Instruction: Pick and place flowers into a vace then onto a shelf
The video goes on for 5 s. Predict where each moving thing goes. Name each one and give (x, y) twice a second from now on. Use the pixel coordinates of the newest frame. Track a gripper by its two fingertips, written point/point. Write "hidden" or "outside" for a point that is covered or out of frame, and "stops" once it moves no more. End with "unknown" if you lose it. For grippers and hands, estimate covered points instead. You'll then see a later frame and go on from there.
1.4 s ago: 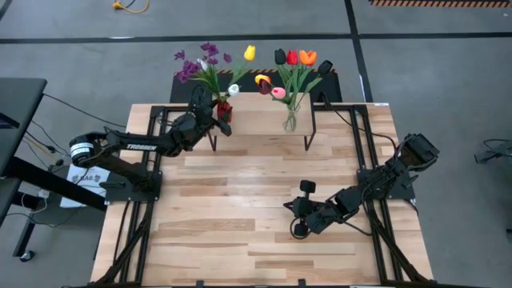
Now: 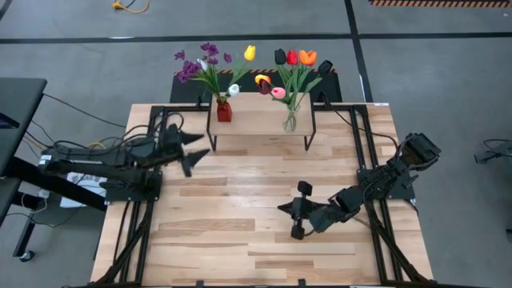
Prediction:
robot's left gripper: (205, 134)/(210, 147) (205, 170)/(203, 187) (203, 187)/(197, 204) (200, 180)/(196, 196) (199, 178)/(195, 194) (199, 170)/(198, 187) stops
robot's right gripper: (279, 207)/(279, 207) (303, 199)/(303, 199) (326, 189)/(326, 189) (324, 190)/(324, 190) (323, 188)/(323, 188) (321, 182)/(321, 182) stops

